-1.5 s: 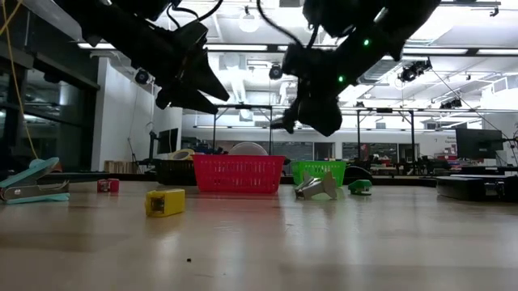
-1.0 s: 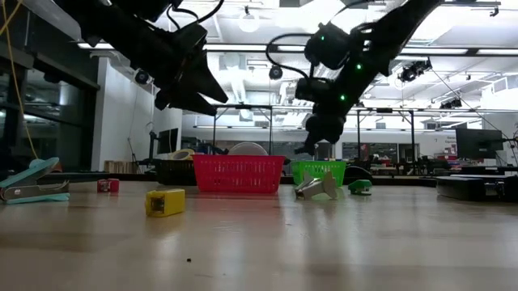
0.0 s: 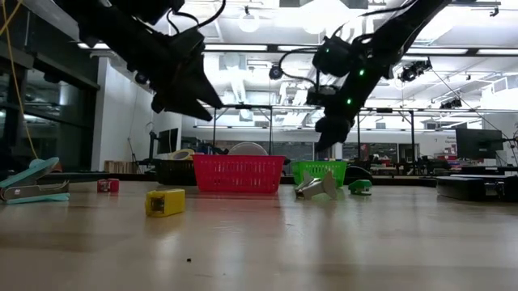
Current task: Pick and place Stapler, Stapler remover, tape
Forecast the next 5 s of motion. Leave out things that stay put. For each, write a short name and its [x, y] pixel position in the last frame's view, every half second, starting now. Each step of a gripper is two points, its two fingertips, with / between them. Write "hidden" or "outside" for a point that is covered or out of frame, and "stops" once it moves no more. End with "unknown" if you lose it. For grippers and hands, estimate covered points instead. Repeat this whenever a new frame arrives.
teal staple remover: [34, 184] [34, 184] [34, 184] [34, 184] [34, 184] [34, 184] [42, 184] [76, 175] [170, 138] [239, 107] [246, 101]
robot's left gripper: [212, 118]/[221, 107] [158, 153]/[171, 146] [86, 161]/[103, 155] [69, 117]/[88, 103] [0, 147]/[30, 140] outside/[15, 184] [14, 198]/[29, 202] [73, 187]/[74, 187] [184, 160]/[185, 160] [238, 117]/[239, 116] [246, 110]/[247, 109]
robot's right gripper: [317, 151]/[319, 145] [314, 124]/[317, 120] [316, 124]/[317, 121] [322, 130]/[323, 127] [327, 133]/[327, 130] [327, 133]/[327, 130] [328, 133]/[328, 131] [324, 127]/[321, 127] [308, 101]/[299, 102] [282, 103]/[275, 98] [280, 89]/[272, 83]

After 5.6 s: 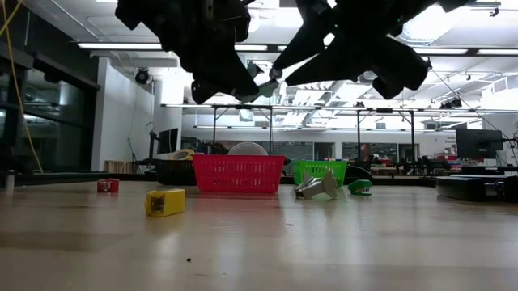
teal staple remover: [257, 86] [266, 61] [266, 56] [266, 53] [270, 61] [288, 96] [308, 122] [319, 140] [319, 145] stops
robot's left gripper: [255, 94]/[256, 93] [267, 65]/[267, 62] [269, 52]/[269, 49] [270, 50]/[270, 47] [273, 64]/[274, 52] [258, 98]/[261, 90] [241, 117]/[245, 112] stops
robot's right gripper: [287, 80]/[277, 67] [285, 66]/[274, 51] [281, 59]/[278, 56] [280, 59]/[280, 59] [281, 65]/[281, 65] [294, 91]/[294, 91] [307, 122]/[307, 122] [316, 139]/[316, 139] stops

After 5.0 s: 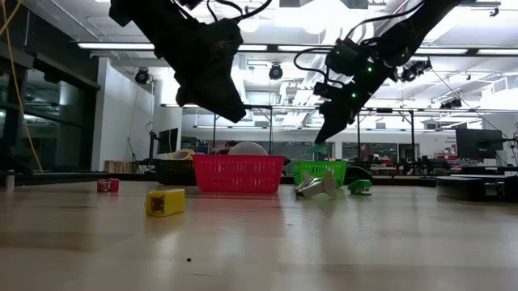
teal staple remover: [319, 147] [317, 162] [318, 170] hidden hidden hidden hidden hidden hidden hidden hidden
grey staple remover: [316, 187] [316, 187] [316, 187] [316, 187] [316, 187] [316, 187] [316, 187] [316, 187] [316, 187] [318, 186] [327, 183]
robot's left gripper: [239, 119]/[243, 116] [238, 117]/[242, 115] [240, 115]/[244, 114] [243, 119]/[247, 118] [198, 98]/[202, 97] [171, 106]/[175, 104] [164, 114]/[167, 112] [163, 115]/[166, 114] stops
robot's right gripper: [316, 142]/[316, 142] [311, 158]/[312, 158] [313, 160]/[316, 160] [320, 150]/[323, 150] [320, 120]/[314, 122] [326, 112]/[312, 111] [325, 143]/[304, 136] [314, 152]/[291, 143] [319, 181]/[293, 174] [328, 198]/[301, 192] [331, 198]/[314, 195]

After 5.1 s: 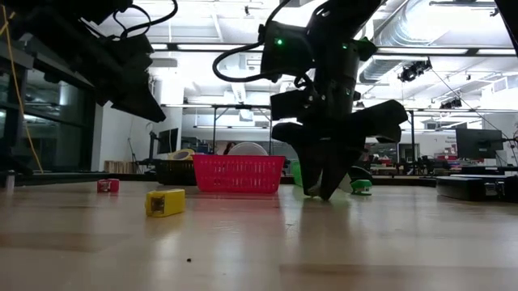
grey staple remover: [329, 183] [337, 183] [329, 158] [318, 135] [320, 143] [323, 152] [323, 155] hidden hidden hidden hidden
robot's left gripper: [160, 118]/[164, 117] [160, 119]/[164, 117] [160, 119]/[164, 118] [160, 119]/[164, 118] [160, 119]/[164, 118] [160, 119]/[164, 118] [160, 119]/[164, 118] [164, 114]/[167, 114] [170, 109]/[172, 108] [163, 119]/[164, 118] [163, 120]/[164, 119]
robot's right gripper: [332, 198]/[317, 195] [334, 198]/[325, 197] [327, 163]/[321, 161] [301, 139]/[301, 138] [309, 149]/[311, 149] [311, 154]/[314, 152] [314, 150]/[322, 148] [373, 126]/[386, 125] [420, 145]/[438, 138] [435, 175]/[462, 167] [431, 176]/[466, 168]

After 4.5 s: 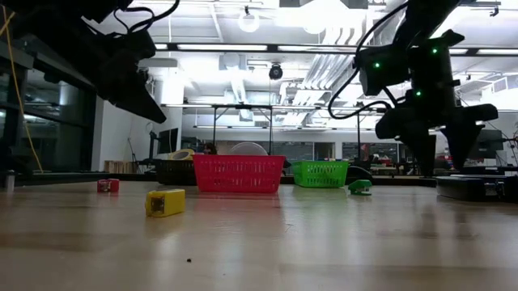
large black stapler: [478, 188] [480, 188] [482, 188] [481, 188] [472, 186] [408, 146] [319, 100] [266, 104] [253, 120] [249, 140] [249, 151]
robot's right gripper: [435, 175]/[462, 167] [431, 176]/[466, 168] [446, 198]/[485, 193] [446, 198]/[480, 194] [452, 198]/[472, 196] [386, 157]/[400, 159] [291, 69]/[296, 77] [243, 89]/[247, 94] [240, 131]/[242, 133] [239, 143]/[241, 144] [235, 148]/[237, 149]

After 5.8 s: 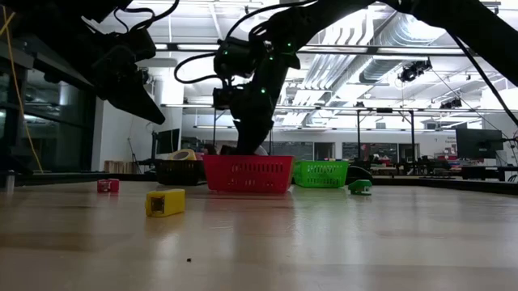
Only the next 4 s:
small green stapler: [360, 188] [360, 188] [360, 188] [360, 188] [360, 188] [365, 188] [384, 191] stops
robot's right gripper: [239, 162]/[241, 162] [242, 163]/[245, 162] [295, 143]/[305, 140] [322, 144]/[331, 135] [344, 157]/[358, 151] [354, 182]/[374, 179] [354, 186]/[374, 184] [371, 189]/[390, 186] [379, 190]/[397, 186]

